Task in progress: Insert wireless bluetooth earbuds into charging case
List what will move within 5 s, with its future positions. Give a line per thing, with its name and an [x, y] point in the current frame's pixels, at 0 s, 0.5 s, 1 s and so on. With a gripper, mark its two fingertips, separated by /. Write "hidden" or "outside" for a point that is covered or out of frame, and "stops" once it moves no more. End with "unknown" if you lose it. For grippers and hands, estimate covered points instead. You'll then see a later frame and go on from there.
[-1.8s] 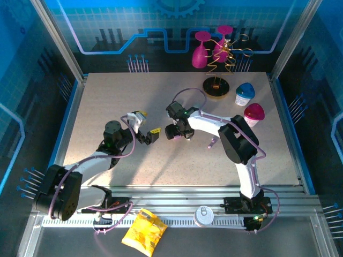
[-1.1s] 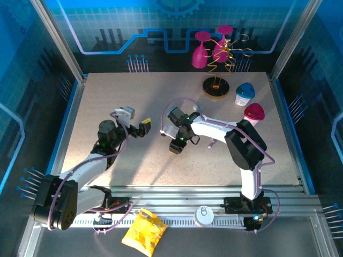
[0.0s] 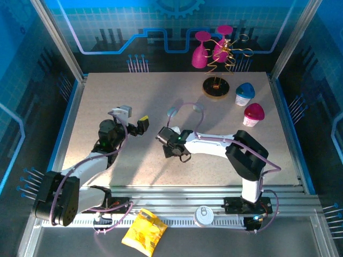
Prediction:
purple earbud charging case: hidden hidden hidden hidden hidden [173, 143] [177, 139] [174, 138] [172, 137] stops
robot's left gripper: [129, 109]/[147, 115] [129, 108]/[146, 114] [129, 108]/[146, 114] [129, 109]/[146, 115] [129, 109]/[146, 115] [137, 111]/[152, 120] [165, 123]/[168, 141] [172, 132]/[170, 147] [173, 133]/[172, 145] [174, 136]/[172, 143] [174, 134]/[173, 141]
robot's right gripper: [169, 149]/[183, 147] [173, 148]/[182, 147] [173, 147]/[178, 144] [168, 151]/[177, 144] [168, 148]/[174, 146] [173, 146]/[176, 143] [180, 143]/[182, 139] [178, 143]/[179, 138] [174, 142]/[175, 138] [174, 143]/[175, 138] [174, 141]/[177, 131]

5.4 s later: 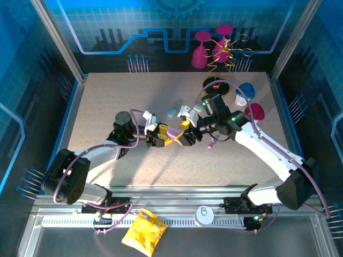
purple earbud charging case: [173, 134] [174, 132] [173, 123] [172, 118] [171, 118] [171, 119] stops
purple wireless earbud: [210, 146] [210, 146] [210, 146] [210, 146] [210, 146] [208, 147] hidden hidden hidden [196, 150] hidden
robot's left gripper: [174, 132]/[174, 138] [174, 132]/[174, 139] [173, 123]/[174, 130] [172, 119]/[174, 125] [172, 118]/[173, 125] [171, 120]/[173, 126] stops
robot's right gripper: [176, 138]/[180, 128] [180, 131]/[187, 120] [191, 122]/[203, 113] [210, 126]/[223, 128] [209, 138]/[219, 141] [202, 143]/[211, 145] [198, 146]/[206, 147] [196, 145]/[205, 146] [188, 151]/[197, 151] [186, 145]/[195, 143] [189, 152]/[197, 150]

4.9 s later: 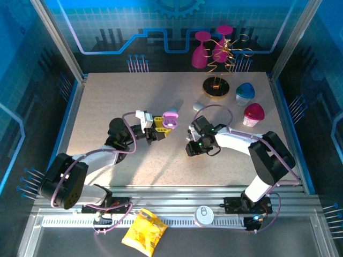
purple wireless earbud: hidden hidden hidden hidden hidden hidden [188, 146] [186, 144] [186, 135] [177, 122] [172, 119]
robot's right gripper: [189, 152]/[197, 150] [190, 152]/[198, 149] [190, 153]/[194, 150] [191, 154]/[194, 152] [192, 152]/[194, 150] [190, 145]/[192, 145] [188, 144]/[189, 145] [187, 142]/[187, 143] [188, 133]/[188, 133] [180, 119]/[180, 119] [173, 116]/[174, 116]

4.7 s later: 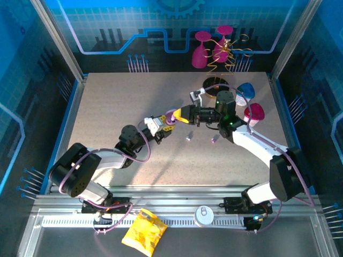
robot's right gripper: [175, 114]/[175, 115] [173, 117]/[173, 118] [171, 117]/[172, 117] [172, 117]/[172, 117] [170, 118]/[173, 119] [172, 118]/[177, 119] [203, 115]/[210, 117] [208, 135]/[217, 138] [206, 134]/[215, 136] [205, 142]/[214, 143] [206, 136]/[216, 136]

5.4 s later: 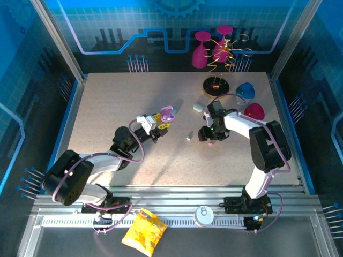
purple earbud charging case: [167, 114] [167, 114] [167, 114] [167, 115] [168, 115] [168, 116] [168, 117] [170, 119] stops
purple wireless earbud: [169, 119] [169, 119] [169, 119] [169, 119] [169, 120] [169, 121] [170, 122] [171, 124] stops
purple wireless earbud: [211, 143] [212, 147] [212, 147] hidden hidden hidden hidden hidden [171, 123] stops
robot's left gripper: [166, 115]/[170, 120] [165, 115]/[170, 120] [165, 115]/[169, 120] [165, 115]/[169, 120] [165, 115]/[170, 120] [166, 116]/[170, 122] [168, 118]/[171, 124] [169, 120]/[172, 126] stops
robot's right gripper: [202, 139]/[212, 138] [205, 145]/[214, 145] [207, 140]/[215, 139] [209, 144]/[213, 144] [207, 141]/[210, 141] [191, 122]/[193, 122] [179, 121]/[180, 121] [172, 123]/[174, 122] [174, 120]/[175, 120] [173, 121]/[176, 120] [174, 121]/[180, 118]

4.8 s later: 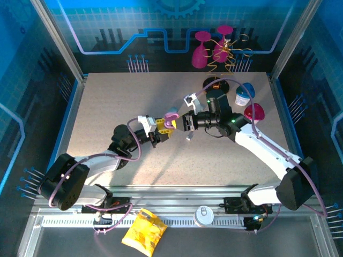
purple earbud charging case: [171, 120] [171, 120] [171, 124] [170, 123] [170, 122] [170, 122] [192, 120] [209, 125] [215, 129] stops
robot's left gripper: [170, 121]/[173, 127] [170, 120]/[173, 127] [171, 122]/[173, 128] [171, 120]/[174, 126] [170, 119]/[173, 125] [170, 119]/[173, 126] [164, 114]/[174, 133] [164, 120]/[174, 137] [164, 117]/[174, 134] [158, 112]/[170, 126] [157, 113]/[169, 127]
robot's right gripper: [173, 122]/[177, 120] [177, 118]/[185, 114] [171, 110]/[179, 108] [174, 120]/[185, 118] [172, 117]/[175, 123] [171, 119]/[171, 121] [188, 114]/[189, 116] [211, 121]/[214, 123] [214, 122]/[224, 128] [190, 106]/[207, 103] [189, 107]/[203, 102]

